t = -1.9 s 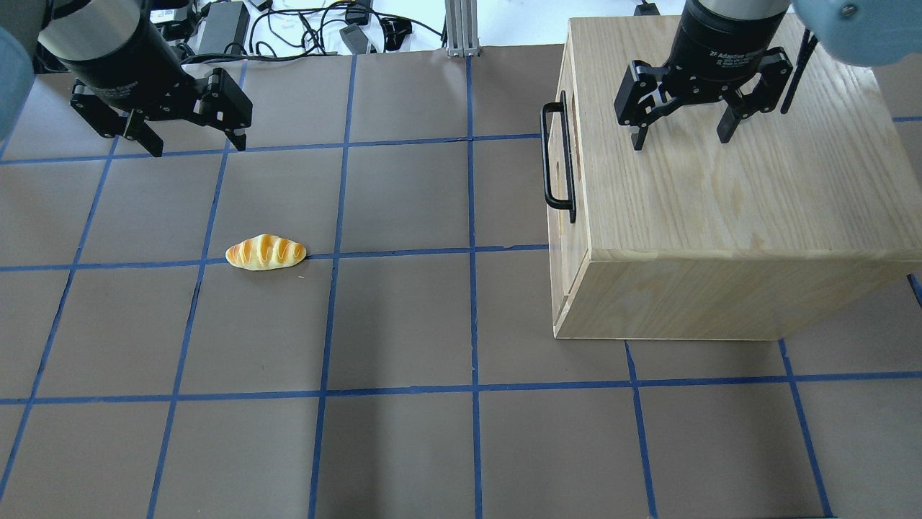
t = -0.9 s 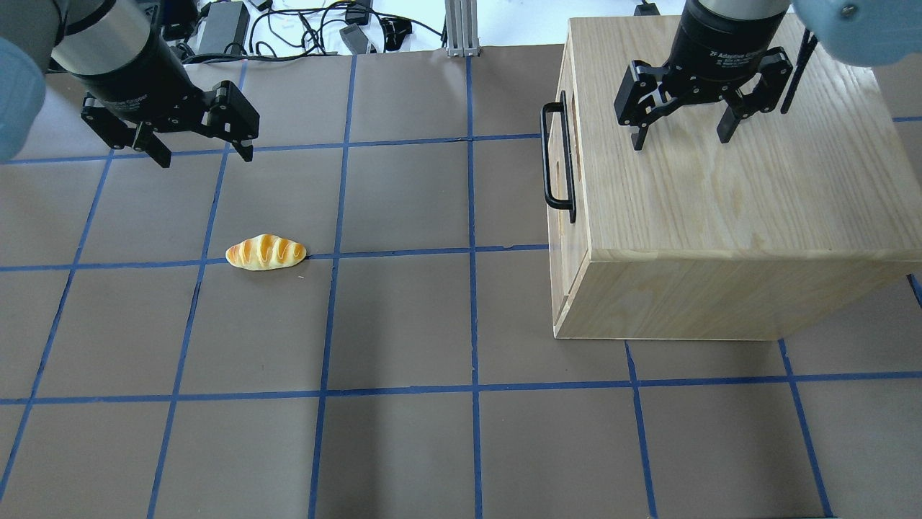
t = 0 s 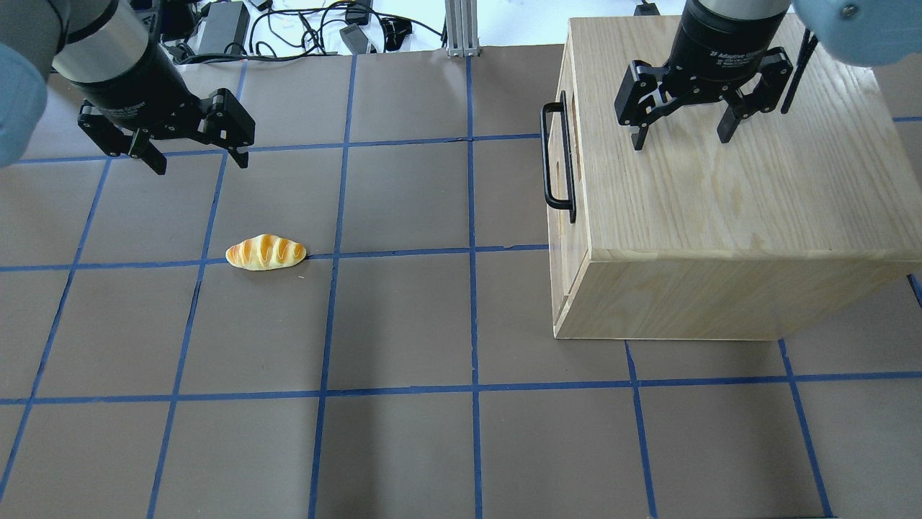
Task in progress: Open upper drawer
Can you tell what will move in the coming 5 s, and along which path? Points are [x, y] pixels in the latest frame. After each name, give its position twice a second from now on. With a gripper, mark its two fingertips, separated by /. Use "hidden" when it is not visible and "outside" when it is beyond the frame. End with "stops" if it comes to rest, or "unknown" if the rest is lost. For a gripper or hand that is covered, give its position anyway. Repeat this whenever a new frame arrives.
robot's left gripper: [168, 168]/[244, 162] [178, 171]/[251, 165] [200, 156]/[272, 151] [270, 149]/[340, 140] [377, 155]/[443, 141] [448, 171]/[512, 151] [479, 173]/[542, 152] [490, 182]/[552, 161] [495, 185]/[556, 163] [497, 187]/[557, 166] [482, 175]/[542, 157]

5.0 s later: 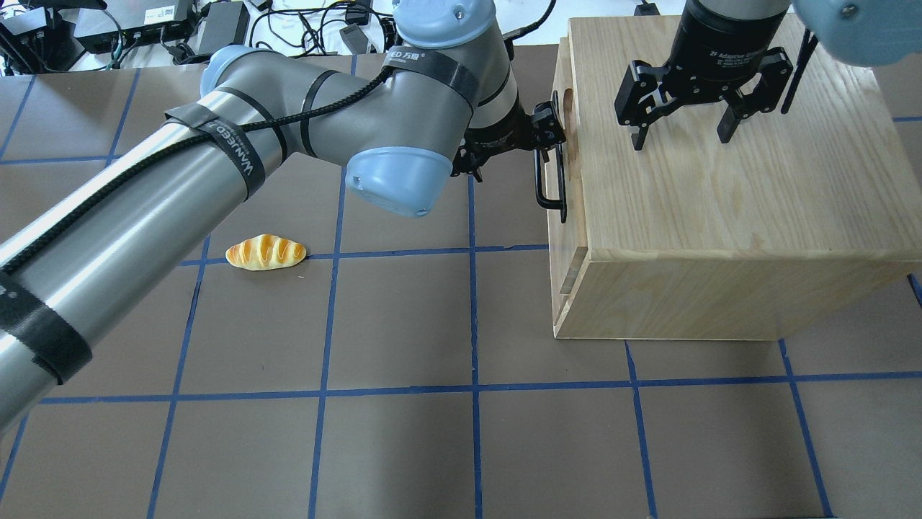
wooden upper drawer with black handle: [696, 159] [684, 159] [671, 159] [668, 159] [668, 159] [668, 159] [663, 159] [657, 159] [643, 159] [630, 159] [612, 160]
robot's left gripper: [482, 175]/[542, 157] [466, 163]/[527, 146] [442, 149]/[502, 131] [434, 144]/[494, 127] [447, 148]/[507, 127] [452, 157]/[511, 136] [448, 158]/[506, 138] [441, 157]/[499, 138] [427, 153]/[486, 135] [414, 149]/[472, 134] [395, 144]/[454, 132]

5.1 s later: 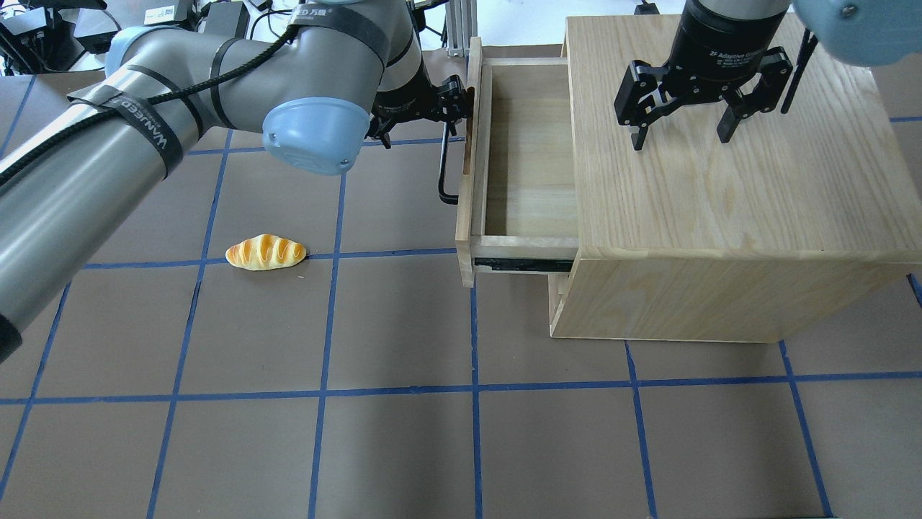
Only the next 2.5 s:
robot's left gripper: [391, 143]/[450, 130] [385, 139]/[444, 127] [379, 138]/[438, 127] [363, 137]/[427, 125] [288, 123]/[356, 112] [200, 123]/[271, 117]

